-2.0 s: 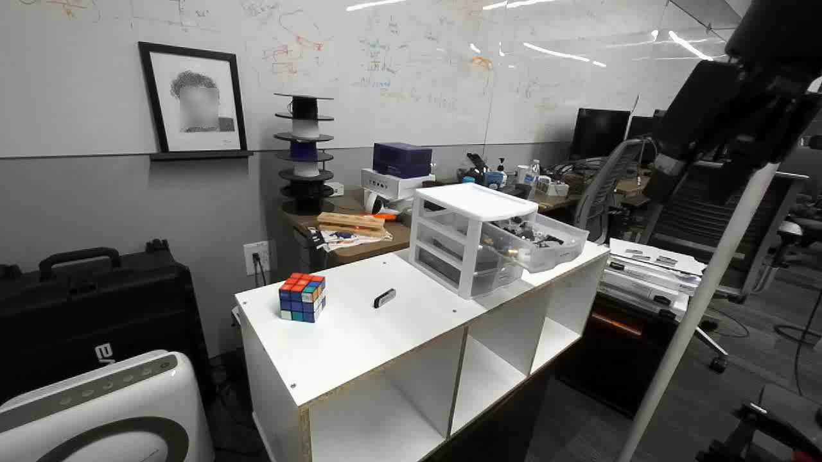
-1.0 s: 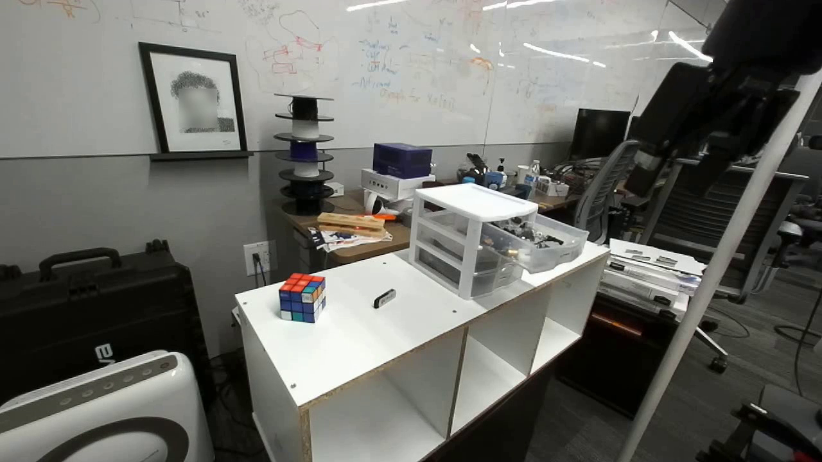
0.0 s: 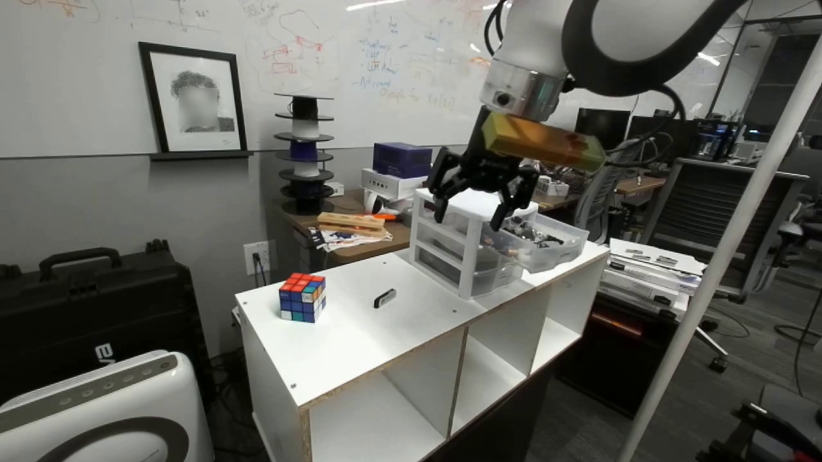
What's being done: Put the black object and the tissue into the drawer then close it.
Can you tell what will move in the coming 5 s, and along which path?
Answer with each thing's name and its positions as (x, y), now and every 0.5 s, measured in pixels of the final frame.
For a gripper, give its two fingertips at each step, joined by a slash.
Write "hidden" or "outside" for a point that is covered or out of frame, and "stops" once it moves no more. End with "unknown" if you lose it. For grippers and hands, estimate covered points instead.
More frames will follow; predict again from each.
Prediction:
small black object: (384, 298) (384, 298) (384, 298) (384, 298) (383, 299) (380, 300) (389, 279) (414, 222) (504, 159) (543, 154) (547, 185)
gripper: (493, 229)/(441, 221) (456, 244)/(407, 237) (428, 270)/(381, 263) (407, 290)/(362, 280) (385, 300)/(360, 294) (381, 306)/(375, 305) (397, 300)/(390, 300) (403, 220)/(396, 221) (498, 145)/(491, 145) (567, 156)/(560, 155) (535, 194)/(530, 192)

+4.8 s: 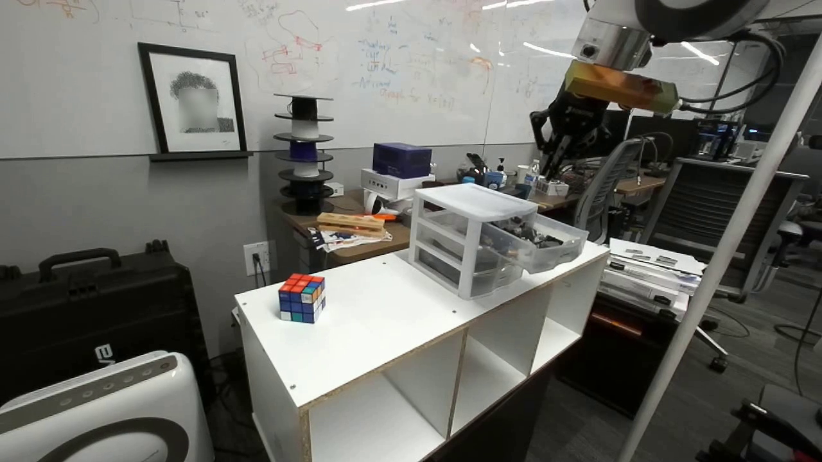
small black object: (546, 175) (547, 201) (549, 227) (550, 238) stops
gripper: (549, 175)/(544, 174) (531, 215)/(525, 214) (553, 230)/(544, 229) (559, 195)/(524, 189) (594, 155)/(551, 144) (607, 158)/(569, 142) (576, 178)/(542, 162) (570, 209)/(539, 193) (577, 224)/(548, 207) (566, 231)/(539, 214) (547, 239)/(520, 223)

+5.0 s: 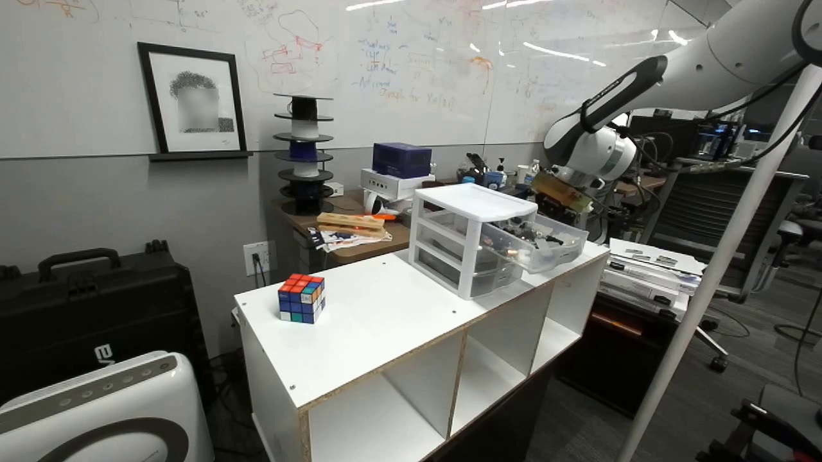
crumpled white tissue: hidden hidden hidden hidden hidden (542, 212) (564, 184) (572, 156) (565, 180) (549, 190) (538, 212)
gripper: (547, 239)/(520, 223) (550, 248)/(522, 233) (540, 247)/(528, 241) (535, 244)/(534, 244) (535, 236)/(535, 235) (548, 210)/(548, 209) (573, 181)/(572, 180) (579, 155)/(579, 154) (573, 183)/(573, 183) (562, 196)/(561, 195) (546, 227)/(546, 226)

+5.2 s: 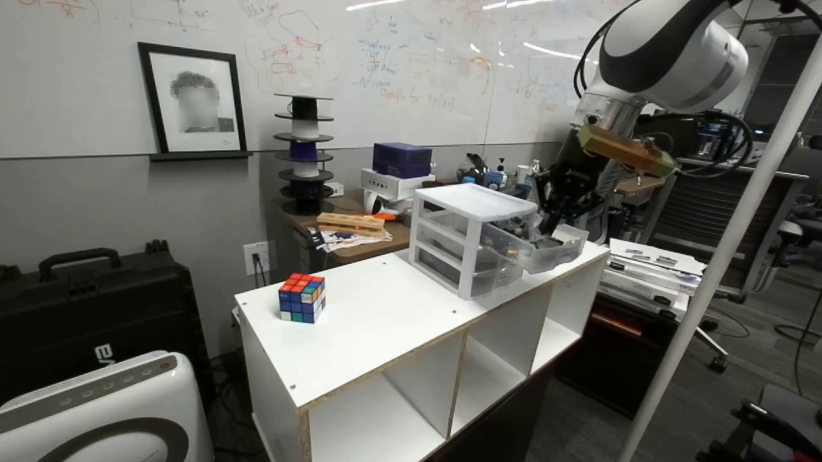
clear plastic drawer: (532, 240) (532, 240) (532, 240) (532, 240) (532, 240) (532, 240) (523, 239) (501, 228) (481, 218) stops
gripper: (546, 234)/(542, 233) (553, 204)/(522, 198) (609, 168)/(558, 170) (665, 192)/(624, 205) (671, 234)/(639, 247) (615, 241)/(601, 248) (583, 256)/(582, 257) (565, 241)/(563, 242) (541, 226)/(540, 227) (536, 227)/(536, 227) (557, 212)/(557, 212)

